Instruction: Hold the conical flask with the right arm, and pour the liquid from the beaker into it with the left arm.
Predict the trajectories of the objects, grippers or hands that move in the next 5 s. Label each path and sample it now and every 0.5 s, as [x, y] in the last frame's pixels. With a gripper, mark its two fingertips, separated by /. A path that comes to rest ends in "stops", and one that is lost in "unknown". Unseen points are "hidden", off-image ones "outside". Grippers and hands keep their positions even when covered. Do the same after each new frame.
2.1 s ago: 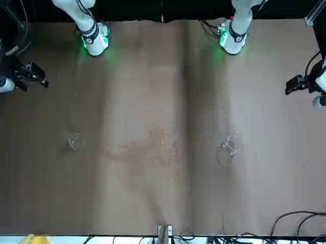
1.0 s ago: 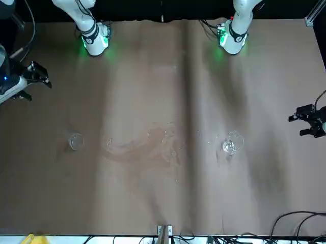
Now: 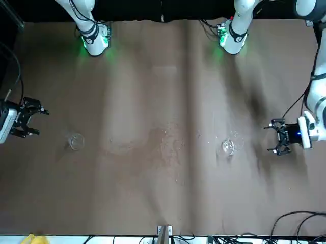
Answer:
clear glass conical flask: [75, 141] [75, 141] [75, 141] [75, 141] [75, 141] [75, 141] [76, 139] [81, 142] [96, 149] [118, 149] [143, 143]
clear glass beaker: [232, 143] [231, 144] [230, 145] [229, 145] [228, 147] [227, 149] [226, 150] [224, 150] [221, 152] [217, 154] [208, 152]
left gripper: [49, 113]/[39, 133] [53, 116]/[46, 136] [57, 118]/[52, 138] [61, 120]/[58, 141] [65, 123]/[63, 140] [69, 126]/[67, 139] [72, 129]/[71, 138] [78, 132]/[76, 141] [93, 139]/[91, 148] [117, 139]/[114, 148] [143, 133]/[141, 143]
right gripper: [264, 128]/[267, 150] [253, 132]/[256, 153] [242, 135]/[245, 156] [232, 139]/[235, 158] [229, 140]/[232, 159] [226, 141]/[229, 160] [223, 141]/[226, 160] [221, 142]/[224, 161] [219, 142]/[221, 162] [215, 142]/[217, 166] [206, 139]/[209, 165]

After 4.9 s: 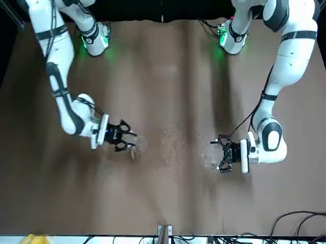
clear glass conical flask: [137, 145] [157, 137] [164, 137] [165, 135] stops
clear glass beaker: [212, 155] [196, 144] [192, 128] [189, 119] [185, 112] [180, 106] [176, 104] [175, 106] [173, 110] [172, 113] [170, 113]
left gripper: [137, 135]/[135, 145] [159, 127]/[157, 137] [166, 126]/[164, 136] [168, 125]/[166, 134] stops
right gripper: [209, 143]/[213, 168] [197, 128]/[199, 155] [194, 112]/[196, 137] [191, 105]/[193, 129] [187, 98]/[189, 121] [183, 93]/[185, 113] [179, 91]/[181, 110] [176, 94]/[179, 111] [175, 97]/[177, 113] [173, 101]/[176, 116] [171, 101]/[175, 115]

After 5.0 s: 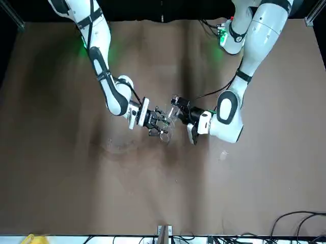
clear glass conical flask: [165, 133] [165, 133] [165, 133] [165, 133] [165, 133] [165, 133] [165, 133] [164, 134] [161, 137] [140, 151] [117, 156]
clear glass beaker: [170, 113] [170, 114] [170, 114] [169, 113] [169, 111] [169, 111] [170, 110] [175, 109] [200, 114] [211, 126] [217, 136]
left gripper: [170, 124]/[168, 133] [170, 124]/[168, 133] [170, 124]/[168, 133] [170, 124]/[168, 133] [170, 124]/[168, 133] [170, 124]/[168, 133] [170, 124]/[168, 133] [169, 124]/[167, 134] [166, 129]/[162, 138] [144, 143]/[140, 151] [120, 149]/[115, 156]
right gripper: [171, 101]/[175, 115] [171, 102]/[174, 115] [170, 103]/[174, 114] [169, 103]/[173, 113] [168, 102]/[172, 112] [169, 102]/[172, 113] [172, 99]/[174, 116] [183, 97]/[178, 119] [206, 106]/[196, 127] [213, 118]/[208, 138] [217, 127]/[215, 147]

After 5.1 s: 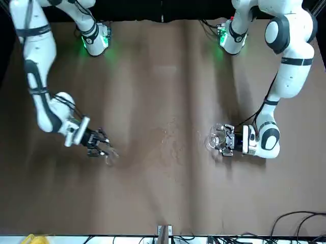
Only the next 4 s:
clear glass conical flask: [111, 155] [81, 144] [77, 140] stops
left gripper: [113, 147]/[108, 155] [79, 134]/[76, 143] [74, 131]/[71, 140] [73, 128]/[68, 143] [60, 130]/[56, 145] [61, 133]/[56, 149] [61, 124]/[51, 136] [60, 112]/[44, 120] [59, 104]/[39, 110]
right gripper: [216, 129]/[214, 148] [216, 131]/[214, 150] [219, 132]/[216, 153] [243, 134]/[242, 156] [257, 126]/[260, 149] [255, 118]/[265, 134] [262, 110]/[270, 119] [270, 102]/[275, 103] [275, 98]/[278, 94]

